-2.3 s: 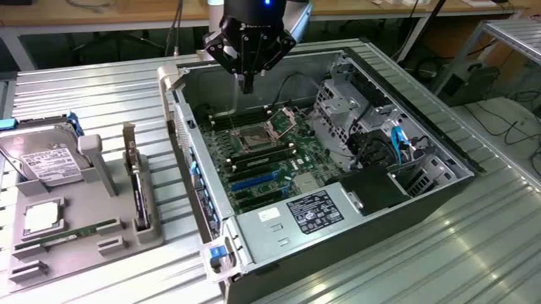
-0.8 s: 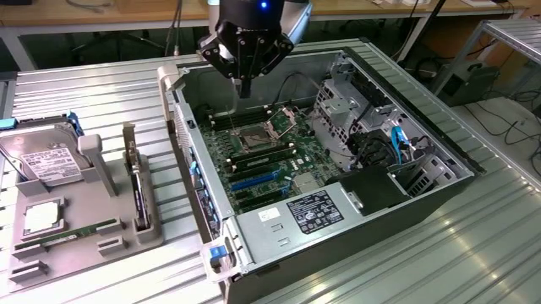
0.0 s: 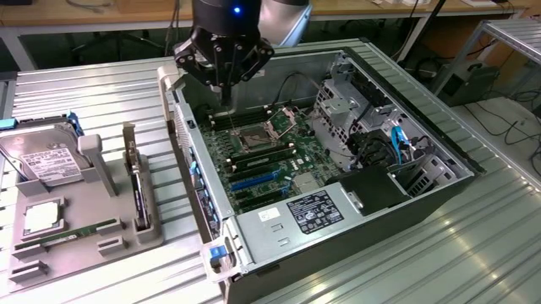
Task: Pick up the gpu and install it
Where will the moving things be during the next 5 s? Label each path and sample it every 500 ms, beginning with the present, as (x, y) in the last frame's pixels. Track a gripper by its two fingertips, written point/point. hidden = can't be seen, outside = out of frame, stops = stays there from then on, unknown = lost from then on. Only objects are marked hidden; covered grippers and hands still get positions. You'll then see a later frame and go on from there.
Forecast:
gripper: (223, 103)/(222, 103) (208, 107)/(208, 107) (193, 111)/(192, 111) (177, 116)/(177, 116) (161, 124)/(160, 124) (144, 131)/(144, 131) (127, 140)/(127, 140) (124, 142)/(123, 142) stops

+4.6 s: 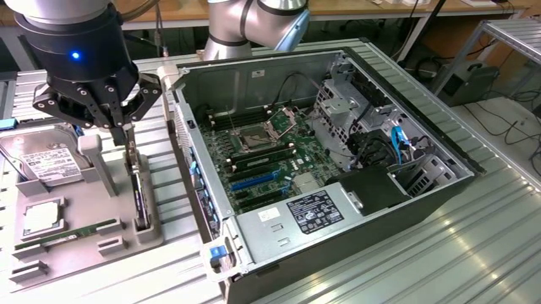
gripper: (124, 142)/(123, 142) (126, 142)/(121, 143) (136, 146)/(115, 150) (137, 151)/(117, 155) (139, 155)/(119, 159) (140, 159)/(121, 163) (141, 163)/(122, 167) (144, 169)/(126, 172) (147, 172)/(129, 175) (148, 175)/(130, 179) (149, 180)/(131, 183)

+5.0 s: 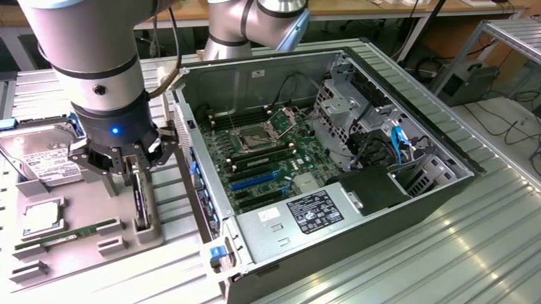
graphics card: (138, 185) (138, 185) (138, 185) (138, 185) (138, 185) (137, 185) (137, 186) (138, 186) (138, 185) (137, 182) (133, 174)
gripper: (149, 180)/(131, 183) (148, 182)/(130, 186) (147, 184)/(129, 187) (148, 187)/(131, 190) (145, 189)/(133, 192) (144, 190)/(134, 191) (144, 189)/(133, 192) (144, 189)/(133, 192) (144, 189)/(133, 192) (142, 183)/(131, 187) (137, 171)/(125, 174)

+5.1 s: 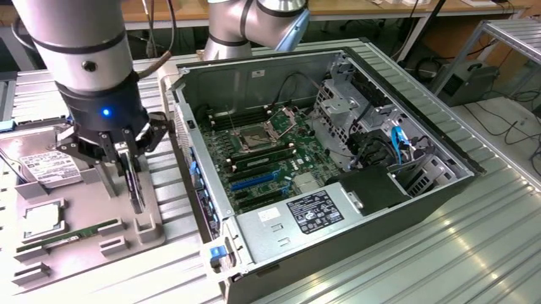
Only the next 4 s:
graphics card: (132, 172) (132, 160) (140, 149) (157, 139) (174, 129) (191, 121) (209, 119) (227, 117) (245, 114)
gripper: (136, 168)/(124, 171) (135, 157)/(122, 160) (144, 143)/(131, 146) (160, 130)/(146, 132) (177, 115)/(164, 117) (196, 107)/(183, 110) (219, 104)/(207, 106) (236, 102)/(225, 104) (250, 103)/(240, 105)

